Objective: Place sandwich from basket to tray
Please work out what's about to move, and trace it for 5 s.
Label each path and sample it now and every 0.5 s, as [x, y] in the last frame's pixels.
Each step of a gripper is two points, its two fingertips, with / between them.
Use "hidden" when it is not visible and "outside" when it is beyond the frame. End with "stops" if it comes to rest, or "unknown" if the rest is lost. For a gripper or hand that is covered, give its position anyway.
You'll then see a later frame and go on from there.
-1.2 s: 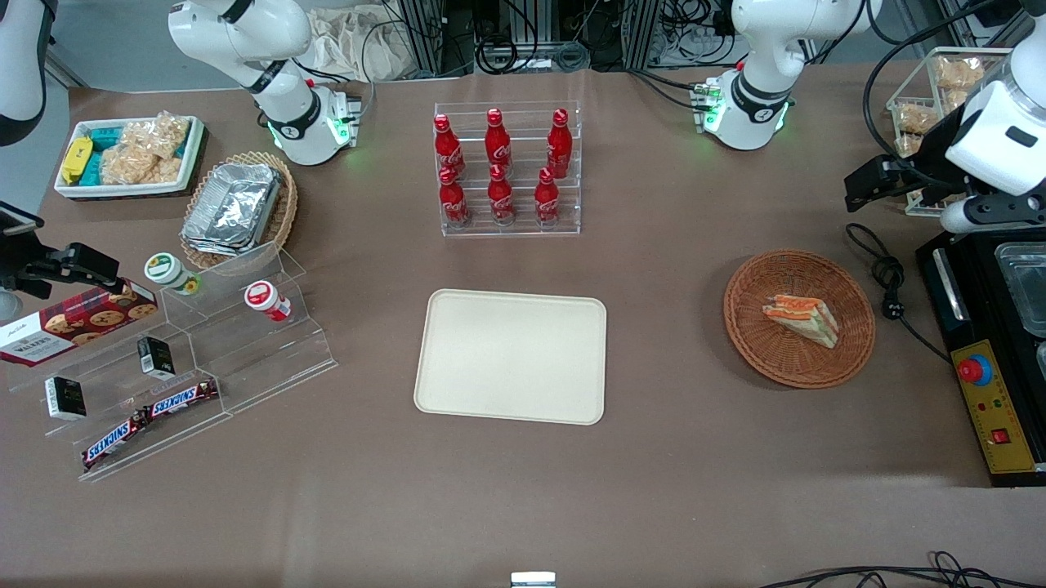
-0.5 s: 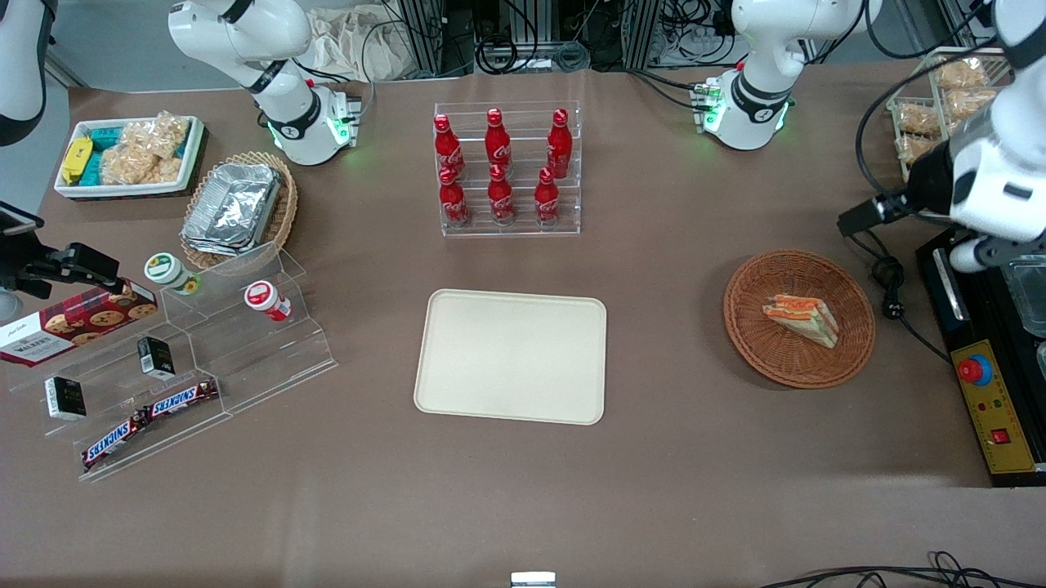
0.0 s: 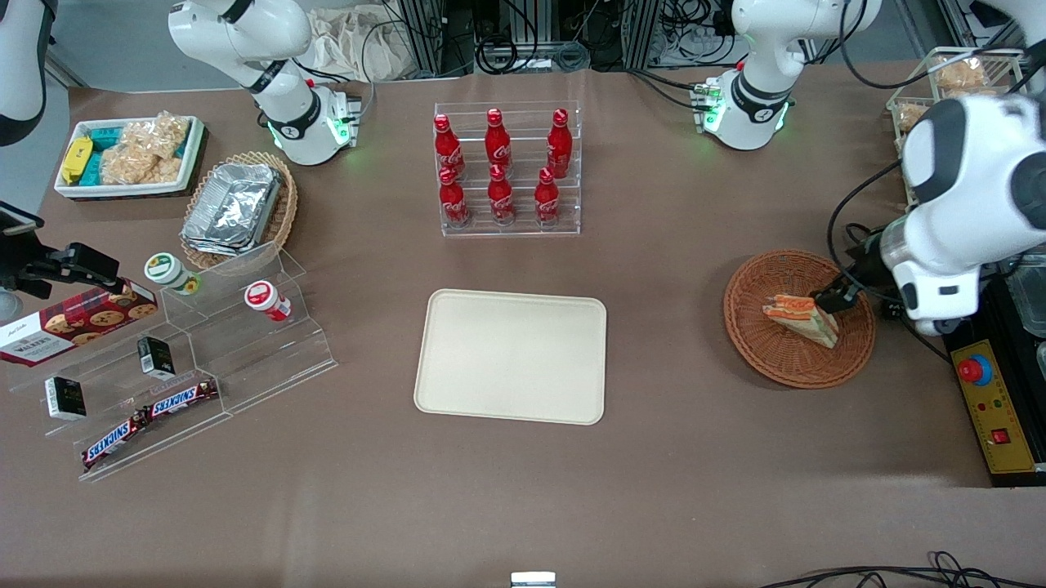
wrapped triangular sandwich: [802, 319] [802, 319] [809, 316] [819, 312] [754, 302] [631, 320] [588, 353] [583, 361] stops
gripper: [824, 306]/[854, 265] [814, 319]/[831, 280] [807, 341]/[819, 303] [816, 335]/[820, 320] [766, 308]/[773, 299] [614, 312]/[625, 310] [583, 345]/[592, 346] [567, 357]/[596, 359] [598, 374]/[649, 367] [687, 363]/[739, 344] [820, 269]/[882, 258]

